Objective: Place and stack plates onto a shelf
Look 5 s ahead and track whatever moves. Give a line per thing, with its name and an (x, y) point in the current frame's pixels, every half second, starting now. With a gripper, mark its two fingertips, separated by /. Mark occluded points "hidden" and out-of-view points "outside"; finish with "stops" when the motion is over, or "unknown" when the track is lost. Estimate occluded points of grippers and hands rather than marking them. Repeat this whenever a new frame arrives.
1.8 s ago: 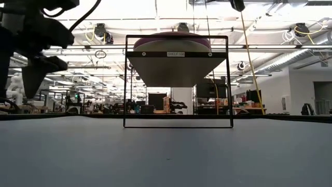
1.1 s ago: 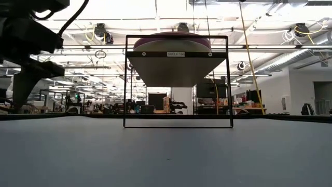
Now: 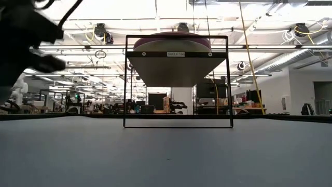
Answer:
dark green plate: hidden (23, 6) hidden (176, 5) (179, 17) (177, 25) (174, 33) (172, 39) stops
robot's left gripper: outside (47, 30)/(46, 29) outside (144, 16)/(144, 16) (148, 34)/(149, 33) (137, 45)/(138, 45) (138, 50)/(143, 47) (132, 23)/(140, 12) outside outside (103, 15)/(103, 15)
robot's right gripper: outside outside outside outside outside outside outside outside outside outside (251, 11)/(251, 11)

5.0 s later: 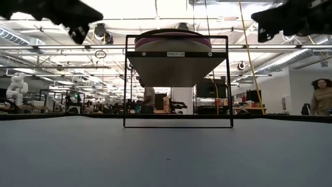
robot's left gripper: (103, 15)/(103, 15) (88, 40)/(88, 40) (77, 42)/(77, 42) (68, 35)/(68, 35) (70, 37)/(70, 37) (71, 37)/(71, 37) (72, 38)/(72, 38) (67, 36)/(67, 36) (72, 34)/(72, 34) (72, 40)/(71, 40) (72, 38)/(71, 38)
robot's right gripper: (251, 11)/(251, 11) (258, 33)/(258, 33) (262, 36)/(262, 36) (267, 34)/(267, 34) (274, 42)/(274, 42) (278, 39)/(278, 39) stops

